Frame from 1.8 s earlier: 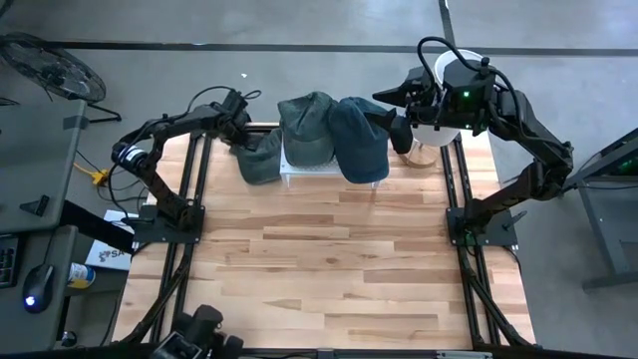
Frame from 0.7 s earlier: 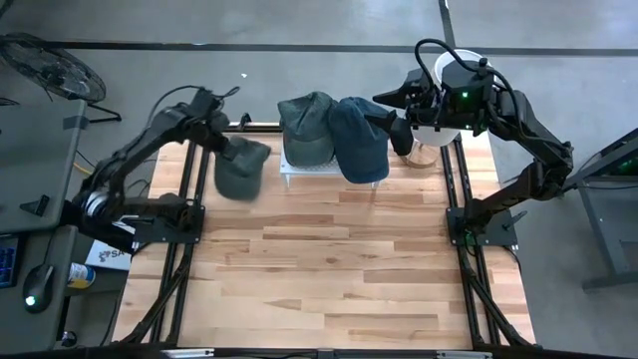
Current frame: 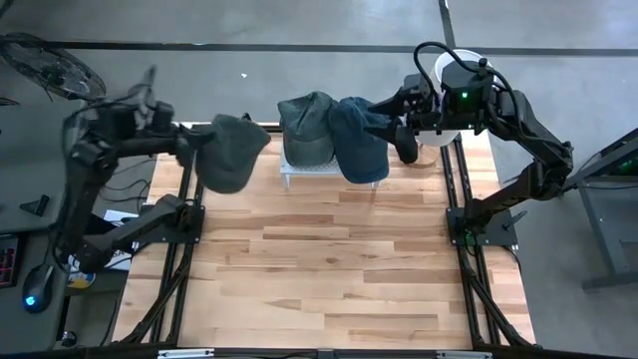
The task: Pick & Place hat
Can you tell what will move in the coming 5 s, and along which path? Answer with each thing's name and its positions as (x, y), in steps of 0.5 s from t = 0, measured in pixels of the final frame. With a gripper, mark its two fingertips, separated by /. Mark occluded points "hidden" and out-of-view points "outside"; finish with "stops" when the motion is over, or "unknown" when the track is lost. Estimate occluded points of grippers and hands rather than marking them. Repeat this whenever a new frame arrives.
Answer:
dark green baseball cap: (231, 152) (212, 108) (220, 90) (231, 83) (238, 84) (237, 82) (241, 84) (248, 104) (255, 124) (271, 158) (280, 153)
robot's left gripper: (214, 135)/(214, 135) (176, 92)/(176, 92) (175, 66)/(175, 66) (186, 55)/(186, 55) (195, 55)/(195, 55) (198, 53)/(198, 53) (199, 53)/(198, 53) (199, 48)/(192, 67) (216, 51)/(210, 67) (221, 69)/(211, 81) (223, 74)/(215, 84)
robot's right gripper: (362, 129)/(366, 111) (336, 141)/(337, 122) (299, 132)/(300, 112) (280, 118)/(283, 99) (273, 118)/(274, 99) (269, 120)/(270, 110) (270, 119)/(270, 118) (271, 116)/(271, 116) (278, 137)/(278, 137) (305, 180)/(305, 179) (316, 165)/(316, 165)

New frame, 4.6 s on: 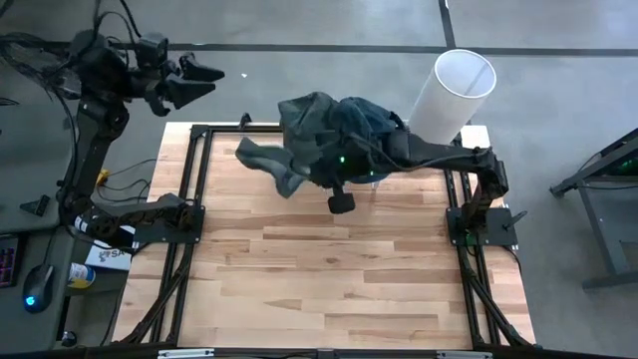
dark green baseball cap: (274, 166) (281, 150) (287, 125) (291, 113) (290, 109) (292, 106) (290, 109) (288, 112) (288, 115) (292, 121) (284, 132)
robot's left gripper: (223, 74)/(214, 85) (225, 77)/(217, 87) (253, 101)/(246, 114) (270, 125)/(267, 154) (276, 124)/(277, 145) (265, 112)/(265, 130) (265, 117)/(262, 132) (266, 118)/(262, 133) (263, 119)/(261, 129) (267, 130)/(266, 130) (266, 130)/(266, 130)
robot's right gripper: (309, 178)/(309, 178) (319, 159)/(319, 158) (324, 135)/(324, 134) (326, 127)/(326, 127) (325, 125)/(325, 125) (330, 126)/(330, 125) (331, 125)/(331, 125) (328, 133)/(328, 133) (327, 138)/(328, 137) stops

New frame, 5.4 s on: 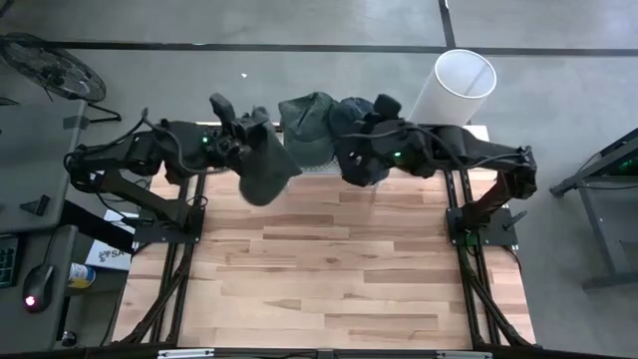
dark green baseball cap: (265, 161) (296, 124) (298, 125) (300, 127) (301, 128) (303, 129) (304, 129) stops
robot's left gripper: (268, 120)/(268, 120) (259, 97)/(259, 97) (270, 92)/(270, 92) (281, 96)/(281, 96) (278, 108)/(278, 108) (283, 107)/(283, 107) (292, 100)/(292, 100) (302, 101)/(302, 101) (300, 98)/(300, 98) (295, 87)/(302, 100) (289, 76)/(298, 91)
robot's right gripper: (338, 136)/(345, 123) (347, 129)/(355, 115) (348, 127)/(356, 114) (349, 128)/(358, 114) (349, 128)/(358, 114) (350, 127)/(358, 114) (350, 127)/(359, 113) (353, 118)/(363, 106) stops

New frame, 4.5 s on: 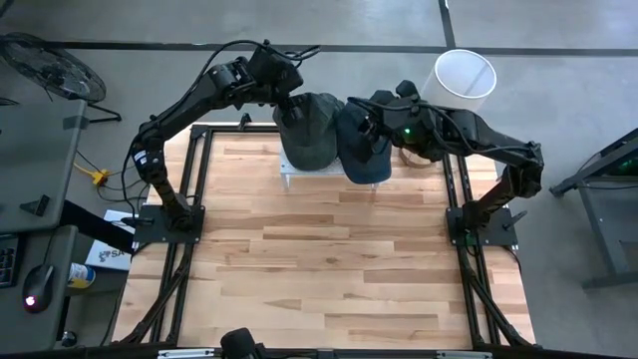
robot's left gripper: (295, 87)/(302, 100) (289, 76)/(298, 91) (287, 75)/(296, 89) (285, 95)/(291, 110) (279, 131)/(281, 148) (252, 160)/(253, 175) (240, 175)/(240, 189) (250, 179)/(249, 192) (250, 175)/(252, 187) (239, 170)/(241, 182) (249, 177)/(251, 188)
robot's right gripper: (351, 114)/(362, 103) (351, 113)/(360, 102) (349, 115)/(359, 104) (343, 137)/(349, 124) (339, 169)/(342, 157) (345, 193)/(346, 180) (369, 188)/(370, 180) (380, 183)/(379, 175) (398, 187)/(394, 179) (403, 186)/(401, 179) (396, 200)/(396, 192)

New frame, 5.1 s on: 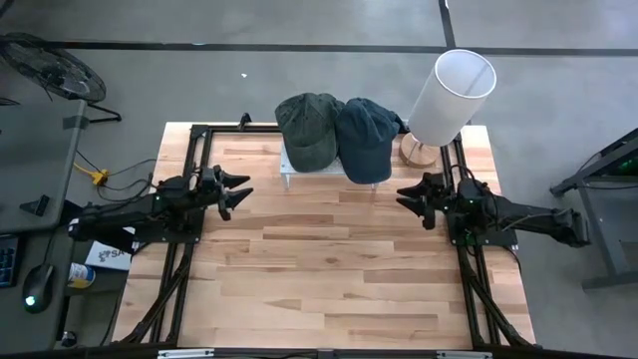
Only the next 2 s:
black computer mouse: (38, 288) (38, 288) (38, 288) (43, 278) (54, 255)

